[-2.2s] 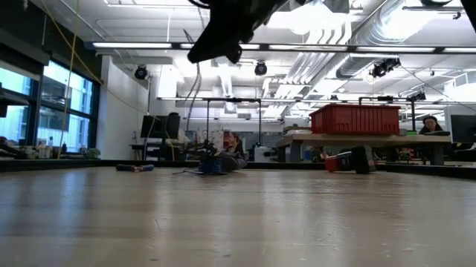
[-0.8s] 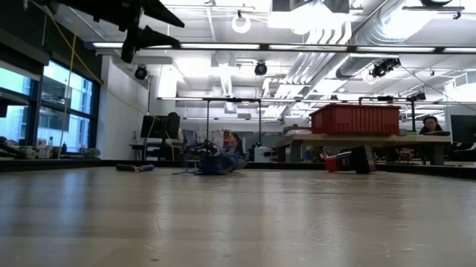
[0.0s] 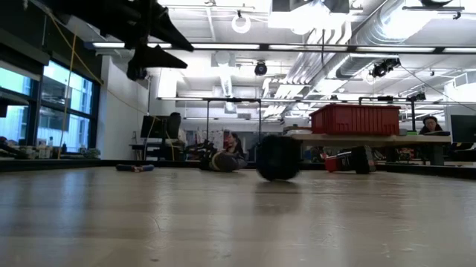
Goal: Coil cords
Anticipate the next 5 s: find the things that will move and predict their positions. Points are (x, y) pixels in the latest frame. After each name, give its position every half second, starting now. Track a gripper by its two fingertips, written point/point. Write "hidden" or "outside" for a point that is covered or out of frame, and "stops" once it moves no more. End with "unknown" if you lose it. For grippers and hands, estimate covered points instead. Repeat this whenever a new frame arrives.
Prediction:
black wire spool: (278, 158) (352, 159) (360, 159) (357, 159) (356, 159) (356, 159) (355, 159) (355, 159) (355, 159) (355, 159) (337, 156)
loose blue wire: (301, 111) (351, 105) (334, 100) (337, 101) (335, 101) (333, 101) (332, 101) (332, 100) (331, 100) (331, 99) (320, 86)
robot's left gripper: (189, 67)/(195, 52) (215, 51)/(218, 33) (227, 2)/outside (263, 25)/(266, 6) (304, 6)/outside (328, 9)/outside (337, 31)/(346, 21) (328, 23)/(337, 16) (331, 30)/(340, 24) (334, 36)/(338, 34) (324, 6)/(324, 6)

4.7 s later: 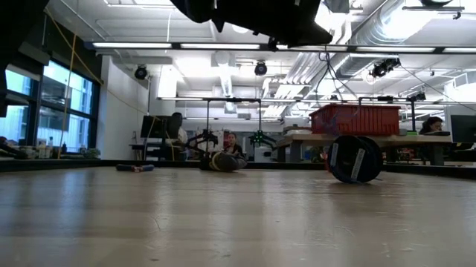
black wire spool: (355, 159) (326, 154) (199, 87) (266, 104) (285, 109) (271, 105) (261, 104) (263, 110) (253, 108) (252, 109) (259, 112)
loose blue wire: (332, 98) (311, 78) (217, 52) (267, 73) (277, 78) (260, 72) (248, 68) (254, 72) (241, 76) (242, 80) (255, 82)
robot's left gripper: (332, 37)/(332, 37) outside outside outside outside outside outside stops
robot's right gripper: outside outside outside (342, 22)/(349, 34) (289, 15)/(297, 32) (291, 3)/(297, 23) (288, 28)/(296, 41) (257, 44)/(265, 56) (252, 41)/(262, 53) (263, 29)/(271, 42) (255, 48)/(265, 55)

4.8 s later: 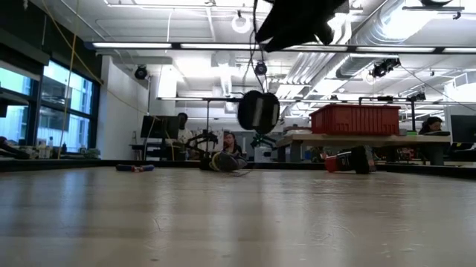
black wire spool: (259, 112) (258, 111) (258, 111) (257, 111) (251, 99) (254, 107) (254, 110) (253, 110) (253, 110) (251, 108) (246, 104)
robot's right gripper: (255, 45)/(265, 53) (257, 47)/(265, 53) (249, 40)/(253, 45) (249, 51)/(254, 55) (260, 45)/(263, 49) (252, 58)/(256, 61) (255, 55)/(259, 58) (247, 43)/(250, 49) (251, 58)/(255, 60) (252, 52)/(256, 56) (246, 41)/(250, 46)

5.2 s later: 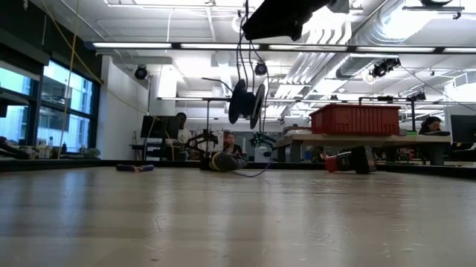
black wire spool: (247, 104) (240, 107) (263, 74) (283, 68) (277, 63) (254, 46) (245, 22) (246, 15) (245, 13) (228, 24) (210, 36)
loose blue wire: (252, 79) (251, 80) (247, 79) (226, 85) (216, 97) (221, 110) (232, 122) (229, 122) (229, 122) (226, 129) (223, 136)
robot's left gripper: outside outside outside (187, 24)/(188, 15) (157, 20)/outside (187, 46)/(190, 31) (213, 46)/(220, 37) (229, 29)/(234, 22) (233, 25)/(234, 22) (237, 15)/(237, 15) (198, 48)/(198, 48)
robot's right gripper: (242, 34)/(244, 40) (240, 35)/(240, 37) (255, 15)/(255, 15) (269, 6)/(269, 6) (273, 17)/(273, 17) outside outside outside outside outside outside

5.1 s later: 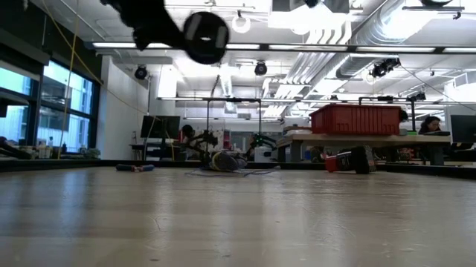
loose blue wire: (222, 137) (226, 116) (201, 106) (178, 100) (177, 98) (181, 98) (183, 98) (195, 100) (281, 100) (277, 100) (267, 96)
robot's left gripper: (184, 47)/(184, 47) outside outside outside outside outside outside outside (201, 32)/(202, 24) outside outside

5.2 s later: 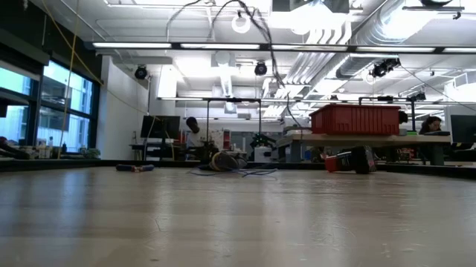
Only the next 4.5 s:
loose blue wire: (262, 93) (239, 85) (251, 85) (253, 85) (253, 85) (249, 84) (263, 87) (292, 93) (286, 96) (286, 95)

